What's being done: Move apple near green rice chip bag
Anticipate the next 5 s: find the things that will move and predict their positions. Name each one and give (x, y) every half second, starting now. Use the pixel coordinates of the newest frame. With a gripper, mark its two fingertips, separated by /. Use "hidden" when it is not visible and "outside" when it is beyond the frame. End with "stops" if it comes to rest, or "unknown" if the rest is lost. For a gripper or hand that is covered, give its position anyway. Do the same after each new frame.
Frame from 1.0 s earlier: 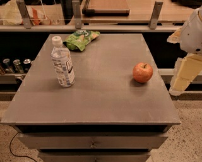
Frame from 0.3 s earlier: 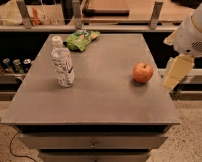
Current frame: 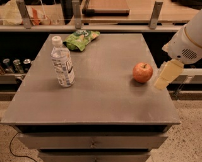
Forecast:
red apple: (143, 73) (143, 73) (143, 73) (143, 73) (142, 73) (142, 72) (142, 70) (145, 60) (146, 58) (132, 49) (116, 41)
robot gripper with yellow fingers: (157, 90)/(163, 49) (147, 89)/(155, 56) (139, 87)/(147, 61) (139, 84)/(145, 64) (139, 82)/(142, 68) (137, 81)/(141, 68) (138, 79)/(141, 65) (140, 70)/(144, 56) (141, 68)/(145, 54) (128, 58)/(132, 46) (111, 49)/(117, 38)

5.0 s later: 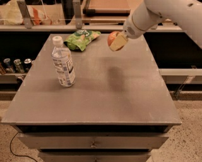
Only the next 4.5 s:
red apple: (116, 41) (107, 38) (100, 37) (97, 36) (95, 37) (95, 39) stops
robot gripper with yellow fingers: (111, 49)/(117, 38) (102, 46)/(108, 36) (95, 43)/(103, 34) (91, 43)/(99, 34) (89, 43)/(97, 35) (88, 45)/(98, 35) (86, 47)/(101, 35) (83, 50)/(104, 34) (87, 51)/(106, 34) (96, 54)/(113, 36)

